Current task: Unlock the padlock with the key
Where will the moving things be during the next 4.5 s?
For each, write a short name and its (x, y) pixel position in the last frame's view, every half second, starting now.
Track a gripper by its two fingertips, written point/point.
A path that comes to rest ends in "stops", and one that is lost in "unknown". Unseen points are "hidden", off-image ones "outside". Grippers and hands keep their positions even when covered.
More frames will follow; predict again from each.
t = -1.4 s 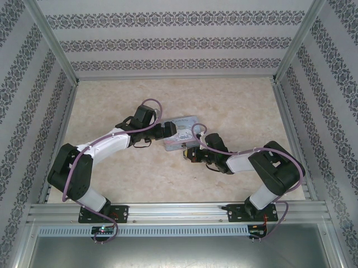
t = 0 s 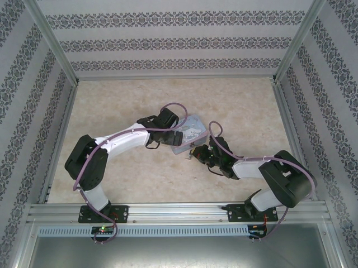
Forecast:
small blue padlock: (192, 150) (194, 149) (199, 143) (208, 142) (219, 151) (223, 155) stops
small silver key: (190, 156) (190, 155) (196, 148) (204, 147) (213, 155) (218, 158) stops
robot's left gripper: (158, 136)/(177, 140) (161, 136)/(179, 140) (164, 134)/(183, 138) (165, 134)/(183, 138) (162, 138)/(181, 141) (144, 121)/(164, 121) (102, 121)/(124, 119) (99, 131)/(119, 129) (102, 126)/(121, 125) (106, 125)/(125, 125)
robot's right gripper: (193, 152)/(194, 152) (195, 150)/(195, 151) (200, 142)/(200, 142) (209, 142)/(209, 142) (221, 151)/(223, 155) (227, 139)/(235, 153) (245, 123)/(261, 134) (251, 123)/(270, 130) (232, 123)/(251, 124) (231, 122)/(249, 122)

